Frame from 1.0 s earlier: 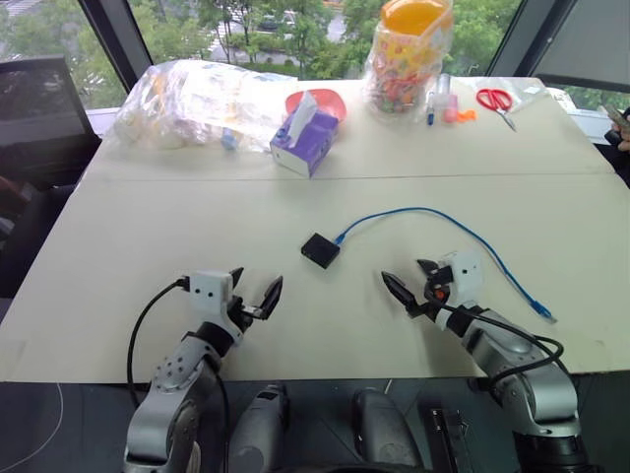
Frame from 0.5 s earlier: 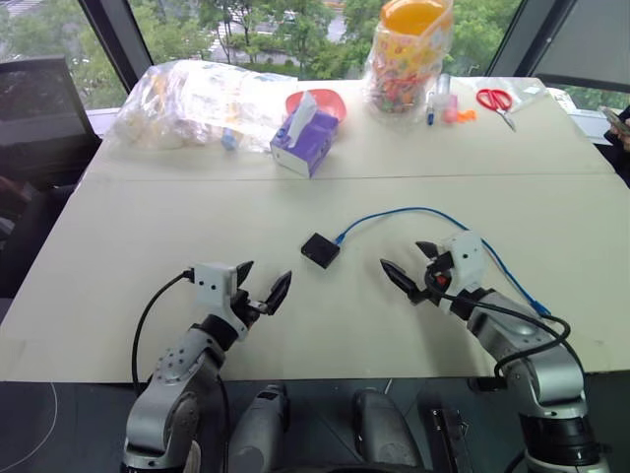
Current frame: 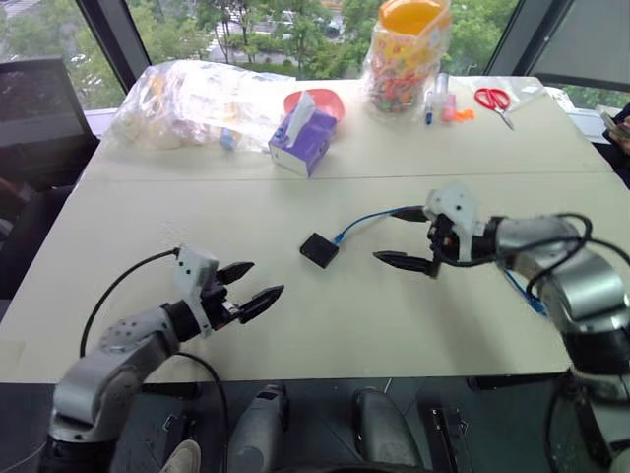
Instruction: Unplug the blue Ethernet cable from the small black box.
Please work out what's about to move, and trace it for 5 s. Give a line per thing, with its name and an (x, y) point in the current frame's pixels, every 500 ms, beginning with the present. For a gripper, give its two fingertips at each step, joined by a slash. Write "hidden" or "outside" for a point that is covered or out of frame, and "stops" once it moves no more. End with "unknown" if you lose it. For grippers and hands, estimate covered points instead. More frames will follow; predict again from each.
small black box: (320, 250) (312, 250) (307, 250) (301, 249) (275, 205) (294, 188) (291, 183) (282, 198) (279, 204) (275, 211) (275, 208)
blue Ethernet cable: (456, 225) (452, 223) (448, 221) (441, 219) (420, 224) (418, 216) (415, 216) (415, 222) (417, 226) stops
left gripper: (255, 263)/(285, 286) (245, 245)/(272, 272) (232, 255)/(264, 280) (219, 249)/(253, 273) (197, 219)/(234, 238) (248, 180)/(279, 195) (271, 186)/(295, 204) (278, 187)/(295, 204) (275, 194)/(288, 210) (273, 201)/(281, 216) (273, 198)/(280, 212)
right gripper: (372, 254)/(390, 214) (351, 234)/(340, 195) (337, 248)/(318, 219) (324, 246)/(316, 236) (298, 205)/(294, 199) (319, 189)/(319, 180) (317, 182)/(317, 173) (310, 199)/(309, 185) (310, 215)/(308, 188) (309, 230)/(307, 192) (304, 227)/(303, 201)

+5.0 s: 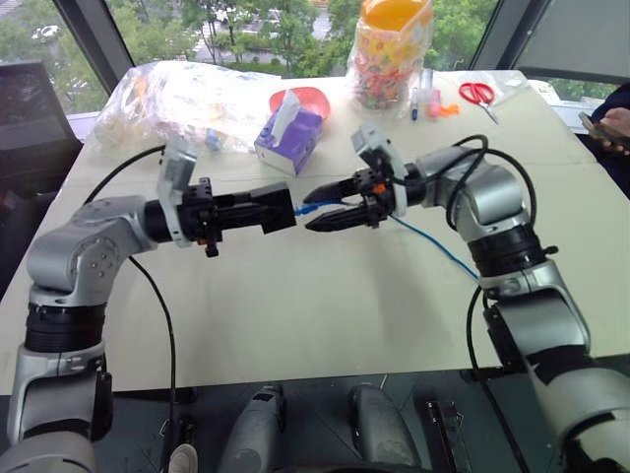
small black box: (275, 208) (277, 210) (279, 211) (278, 219) (277, 221) (276, 224) (277, 223) (278, 221) (278, 222) (274, 227) (272, 227)
blue Ethernet cable: (418, 231) (420, 232) (421, 232) (421, 232) (420, 231) (417, 230) (420, 231) (420, 232) (420, 232) (440, 230) (469, 228)
left gripper: (273, 198)/(280, 212) (276, 200)/(282, 214) (278, 202)/(285, 215) (277, 210)/(283, 224) (276, 212)/(282, 227) (275, 214)/(281, 229) (276, 214)/(282, 229) (277, 212)/(283, 227) (277, 213)/(283, 228) (273, 217)/(279, 233) (272, 218)/(278, 234)
right gripper: (304, 227)/(303, 201) (302, 232)/(300, 206) (301, 230)/(303, 211) (301, 231)/(301, 216) (298, 234)/(297, 220) (296, 230)/(295, 215) (300, 233)/(299, 218) (300, 236)/(301, 221) (299, 234)/(302, 222) (320, 227)/(322, 218) (354, 210)/(360, 201)

